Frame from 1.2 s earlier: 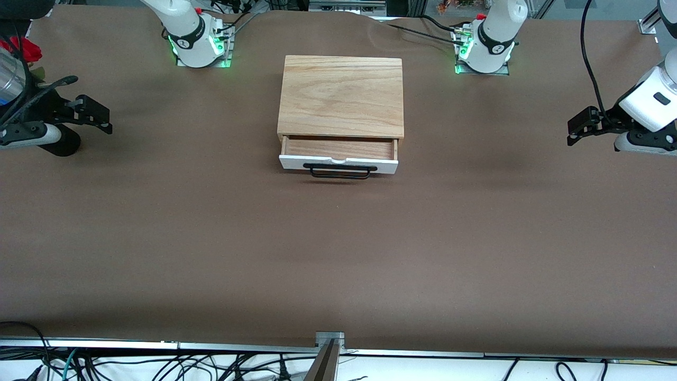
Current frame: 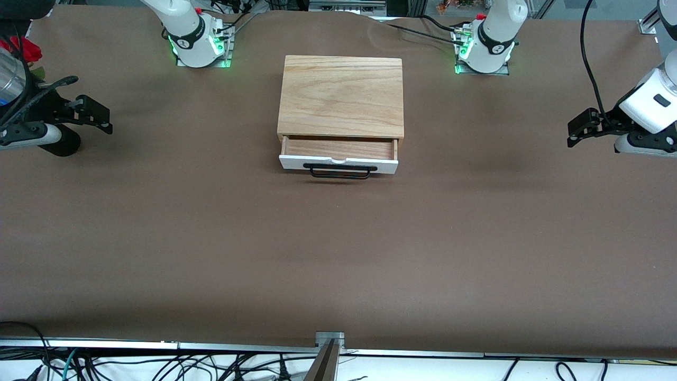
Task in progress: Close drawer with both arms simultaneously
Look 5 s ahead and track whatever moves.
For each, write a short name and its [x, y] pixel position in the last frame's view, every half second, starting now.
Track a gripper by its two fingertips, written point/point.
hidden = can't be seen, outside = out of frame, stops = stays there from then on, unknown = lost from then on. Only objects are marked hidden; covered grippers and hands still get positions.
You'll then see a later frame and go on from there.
robot's left gripper: [564, 146]/[605, 151] [564, 146]/[606, 151] [564, 148]/[605, 153] [563, 149]/[604, 154] [562, 150]/[603, 155] [523, 150]/[561, 159] [433, 166]/[461, 179] [375, 174]/[402, 184] [362, 174]/[390, 182] [360, 169]/[387, 177] [360, 168]/[387, 176]
robot's right gripper: [66, 137]/[109, 131] [67, 138]/[110, 132] [68, 138]/[111, 132] [70, 139]/[112, 132] [102, 146]/[139, 138] [186, 176]/[214, 166] [263, 187]/[283, 178] [282, 190]/[296, 181] [292, 182]/[302, 173] [296, 169]/[305, 160] [296, 170]/[305, 160]

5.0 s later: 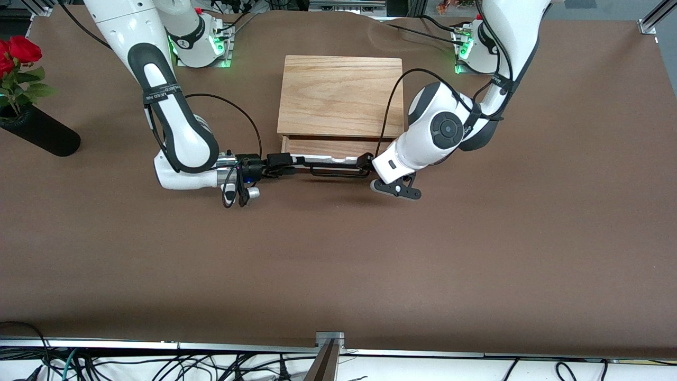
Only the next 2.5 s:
robot's left gripper: [360, 169]/[387, 176] [355, 153]/[382, 158] [352, 146]/[379, 151] [356, 148]/[383, 152] [393, 158]/[425, 163] [479, 158]/[514, 163]
robot's right gripper: [296, 170]/[305, 160] [300, 168]/[311, 158] [298, 152]/[312, 141] [292, 155]/[306, 143] [235, 172]/[255, 163] [128, 161]/[162, 151]

